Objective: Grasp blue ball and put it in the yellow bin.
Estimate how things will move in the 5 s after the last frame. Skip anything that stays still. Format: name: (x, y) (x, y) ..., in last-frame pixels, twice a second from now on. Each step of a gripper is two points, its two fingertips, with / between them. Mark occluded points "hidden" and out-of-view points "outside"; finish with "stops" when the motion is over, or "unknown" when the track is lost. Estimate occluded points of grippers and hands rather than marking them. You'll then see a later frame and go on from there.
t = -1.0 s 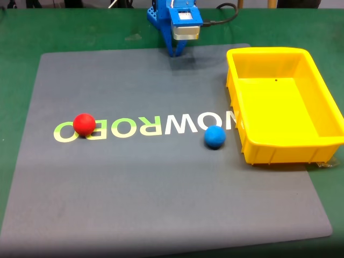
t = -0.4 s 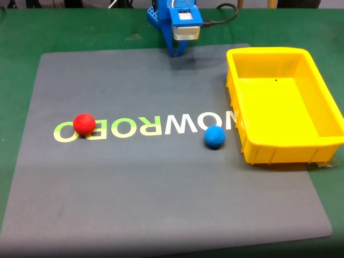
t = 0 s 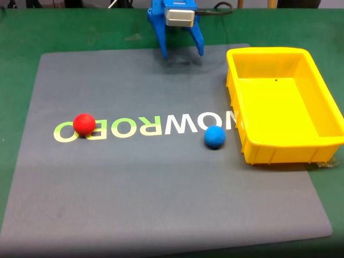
blue ball: (214, 137) (214, 137) (214, 137) (214, 137) (214, 137) (214, 137) (214, 137) (213, 135) (207, 127) (201, 119) (217, 96)
blue robot gripper: (165, 58)/(202, 55) (165, 54)/(204, 52) (167, 63)/(209, 60) (168, 89)/(210, 84) (176, 113)/(216, 108) (184, 134)/(223, 129) (192, 144)/(229, 137) (198, 148)/(231, 142) (195, 140)/(223, 136) (191, 132)/(214, 129) (209, 109)/(229, 106)

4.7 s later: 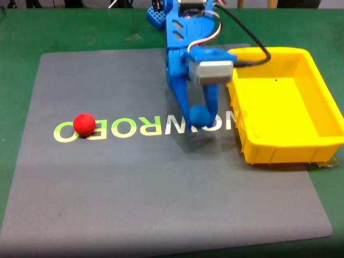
blue ball: (199, 116) (230, 83) (260, 49) (279, 34) (287, 51) (302, 117) (309, 123) stops
blue robot gripper: (190, 129)/(211, 126) (222, 96)/(241, 93) (254, 63)/(272, 60) (273, 48)/(291, 44) (277, 48)/(298, 42) (267, 43)/(296, 31) (214, 40)/(220, 38) (184, 59)/(189, 58) (178, 61)/(183, 60) (176, 59)/(181, 58) (174, 57)/(178, 56)

